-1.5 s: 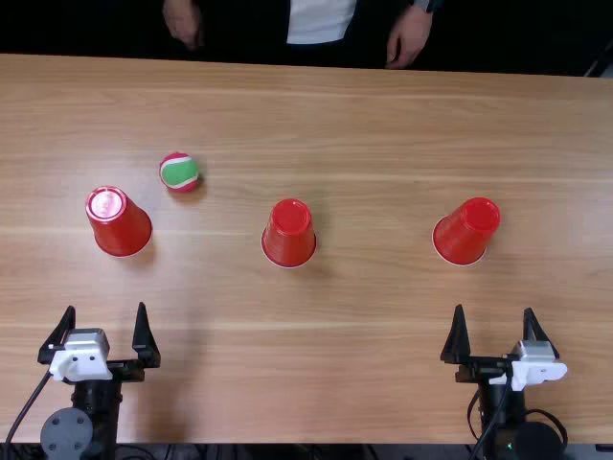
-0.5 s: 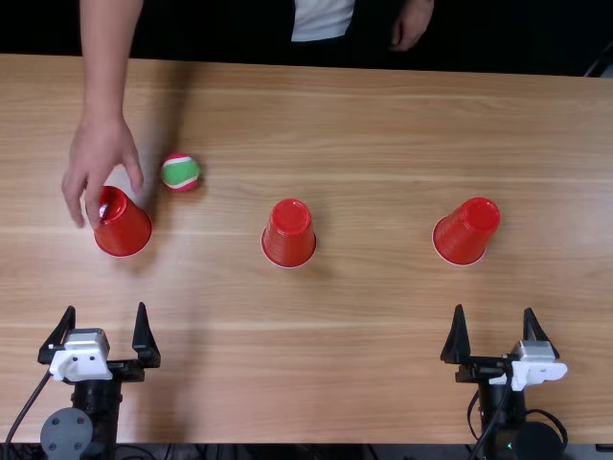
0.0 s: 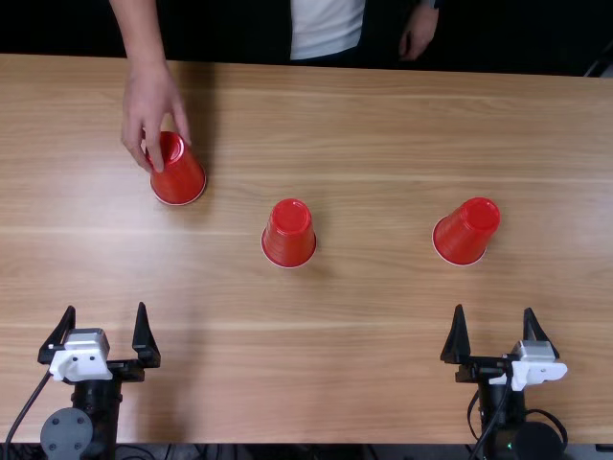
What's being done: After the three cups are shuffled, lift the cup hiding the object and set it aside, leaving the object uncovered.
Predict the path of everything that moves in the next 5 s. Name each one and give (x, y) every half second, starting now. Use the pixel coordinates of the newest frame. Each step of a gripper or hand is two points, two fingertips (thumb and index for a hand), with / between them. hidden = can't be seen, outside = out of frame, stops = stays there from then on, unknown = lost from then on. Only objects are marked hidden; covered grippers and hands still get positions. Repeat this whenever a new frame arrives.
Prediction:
red plastic cup: (175, 170) (162, 189) (148, 209) (139, 222) (139, 222) (139, 222) (139, 222) (165, 233) (267, 248) (291, 215) (295, 221)
red plastic cup: (289, 234) (289, 234) (289, 235) (330, 235) (452, 234) (453, 227) (454, 219) stops
red plastic cup: (466, 232) (466, 232) (466, 232) (423, 227) (294, 211) (293, 218) (291, 226) (260, 213) (154, 181) (135, 213) (139, 209)
hand on the left: (189, 144)/(159, 171) (230, 162)/(214, 186) (271, 180)/(268, 201) (341, 192)/(347, 213) (466, 192)/(473, 215) (344, 177)/(344, 208) (223, 163)/(215, 201) (164, 168)/(160, 207) (256, 200)/(269, 221) (289, 168)/(297, 186) (263, 133)/(267, 151)
hand on the right: (402, 54)/(404, 59) (422, 101)/(432, 117) (441, 149)/(460, 175) (415, 174)/(432, 206) (298, 155)/(291, 182) (293, 162)/(291, 194) (289, 170)/(290, 205) (258, 161)/(257, 192) (156, 129)/(140, 154) (131, 155)/(115, 183) (199, 120)/(190, 140)

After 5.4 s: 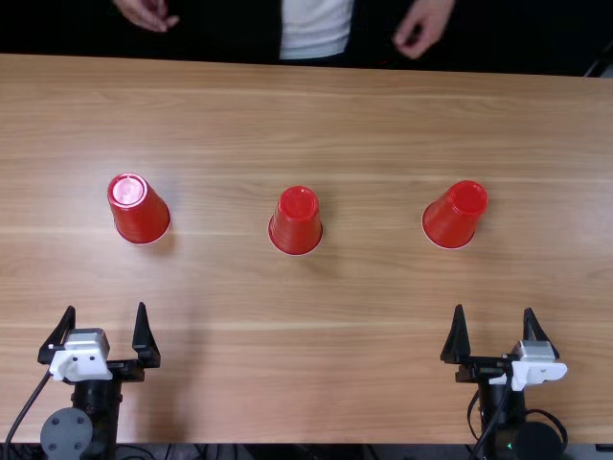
hand on the left: (177, 19)/(165, 28) (195, 15)/(189, 19) (186, 35)/(180, 39) (181, 47)/(173, 53) (187, 46)/(177, 55) (203, 46)/(196, 55) (213, 47)/(206, 55) (210, 49)/(201, 57) (200, 52)/(190, 59) (180, 51)/(170, 59) (181, 50)/(171, 56)
hand on the right: (397, 42)/(407, 53) (423, 23)/(422, 28) (402, 40)/(402, 46) (386, 51)/(387, 57) (385, 51)/(387, 58) (401, 56)/(401, 62) (407, 59)/(409, 65) (401, 59)/(407, 64) (389, 59)/(396, 64) (374, 62)/(380, 65) (375, 57)/(380, 61)
robot's left gripper: (70, 306)/(138, 302) (71, 306)/(138, 302) (70, 306)/(138, 302) (46, 298)/(123, 294) (26, 286)/(111, 282) (32, 297)/(115, 294) (39, 306)/(120, 303) (43, 305)/(123, 302) (44, 302)/(123, 299) stops
robot's right gripper: (462, 304)/(529, 307) (462, 304)/(529, 307) (462, 304)/(529, 307) (498, 300)/(576, 307) (499, 283)/(578, 288) (465, 287)/(539, 284) (444, 298)/(515, 290) (390, 258)/(456, 238) (329, 237)/(388, 210) (297, 224)/(352, 195) (283, 214)/(334, 184)

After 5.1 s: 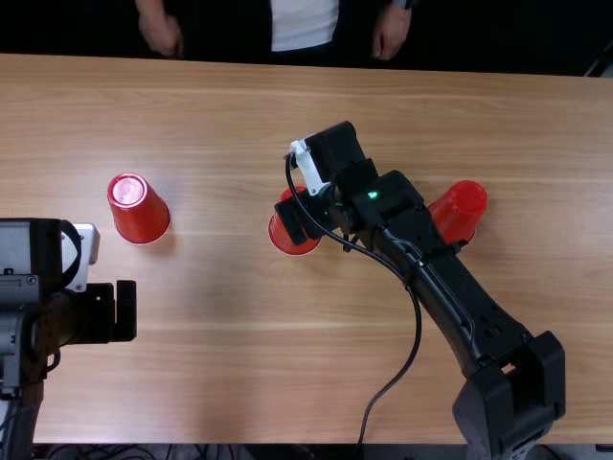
red plastic cup: (295, 221) (295, 221) (295, 221) (297, 223) (315, 223) (347, 267) (357, 287) (359, 293) stops
hand on the left: (182, 50)/(172, 56) (205, 50)/(196, 57) (213, 50)/(205, 57) (218, 53)/(208, 60) stops
hand on the right: (376, 55)/(381, 59) (406, 59)/(408, 65) (418, 47)/(427, 48) (430, 44)/(440, 45) (419, 51)/(429, 52) (416, 57)/(426, 58) (412, 52)/(423, 53) (408, 47)/(420, 50) (408, 54)/(421, 56) (410, 59)/(423, 60) (412, 62)/(425, 61)
robot's left gripper: (47, 301)/(125, 298) (50, 307)/(127, 304) (51, 308)/(128, 305) (53, 308)/(129, 305) (55, 314)/(130, 311) (54, 315)/(129, 312) (49, 319)/(126, 316) (45, 322)/(124, 319) (42, 326)/(122, 322) (40, 343)/(121, 340) (46, 344)/(125, 340)
robot's right gripper: (282, 213)/(333, 183) (271, 219)/(319, 189) (271, 222)/(314, 194) (280, 218)/(307, 200) (303, 223)/(335, 202) (347, 279)/(378, 261) (343, 287)/(373, 270) (341, 289)/(385, 268) (364, 267)/(421, 245) (433, 295)/(502, 282) (465, 330)/(537, 328)

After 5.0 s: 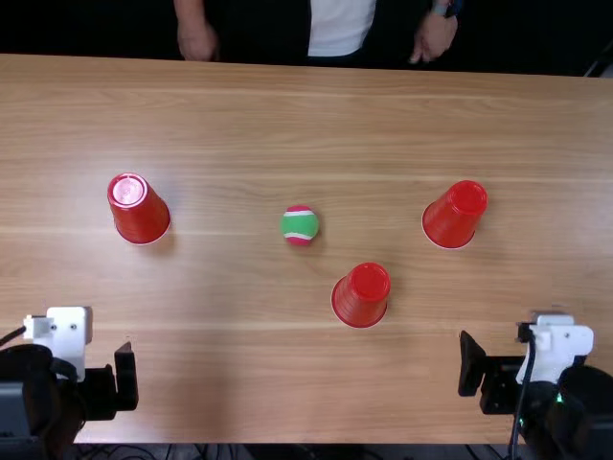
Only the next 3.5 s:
hand on the left: (216, 55)/(207, 61) (204, 55)/(194, 61) (192, 55)/(181, 61) (198, 56)/(187, 61) (210, 56)/(199, 61) (216, 57)/(206, 61) (219, 57)/(208, 61) (221, 57)/(211, 61)
hand on the right: (412, 62)/(425, 61) (401, 57)/(412, 64) (390, 51)/(398, 66) (396, 46)/(401, 67) (403, 52)/(411, 62) (406, 56)/(416, 61) (408, 58)/(417, 63) (410, 60)/(418, 65)
robot's left gripper: (46, 344)/(125, 340) (56, 360)/(130, 356) (59, 358)/(133, 354) (66, 319)/(136, 315) (70, 310)/(139, 307) stops
robot's right gripper: (465, 330)/(537, 328) (473, 365)/(548, 364) (467, 377)/(540, 376) (487, 319)/(564, 325) (472, 300)/(542, 305) (465, 302)/(533, 306) stops

